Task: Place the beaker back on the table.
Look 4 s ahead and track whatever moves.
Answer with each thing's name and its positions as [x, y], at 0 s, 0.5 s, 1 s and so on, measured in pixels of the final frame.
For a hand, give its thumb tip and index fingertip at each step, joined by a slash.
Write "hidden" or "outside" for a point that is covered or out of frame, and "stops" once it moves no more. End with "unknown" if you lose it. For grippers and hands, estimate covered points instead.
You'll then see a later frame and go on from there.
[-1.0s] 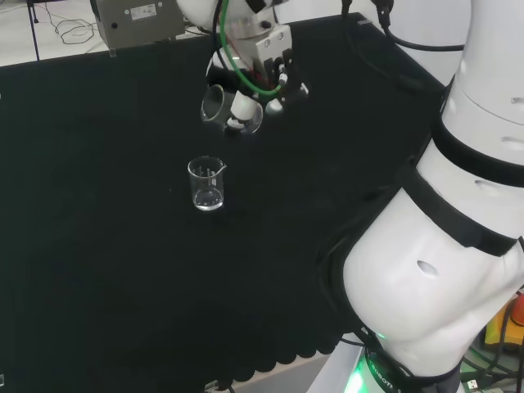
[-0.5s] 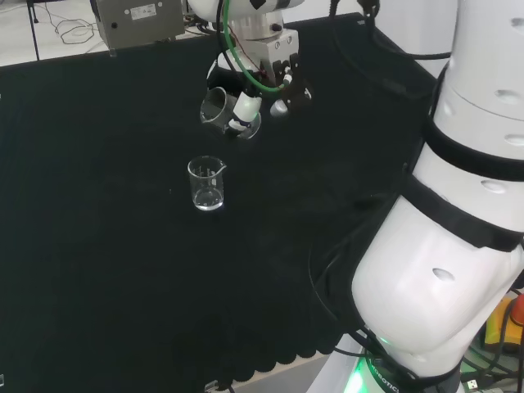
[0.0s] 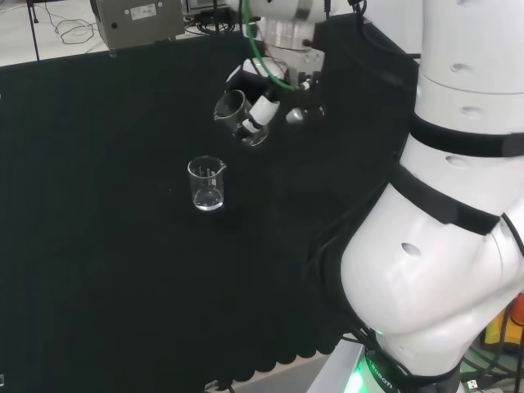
clear glass beaker: [242, 118] [245, 124] [236, 131] [234, 139] [230, 143] [232, 145] [223, 149] stops
robot hand: [239, 134]/[229, 101] [242, 137]/[234, 106] [232, 144]/[227, 114] [232, 150]/[224, 122] [228, 153]/[221, 125] [229, 155]/[223, 127] [220, 159]/[215, 130] [219, 165]/[213, 133] [224, 165]/[214, 129]

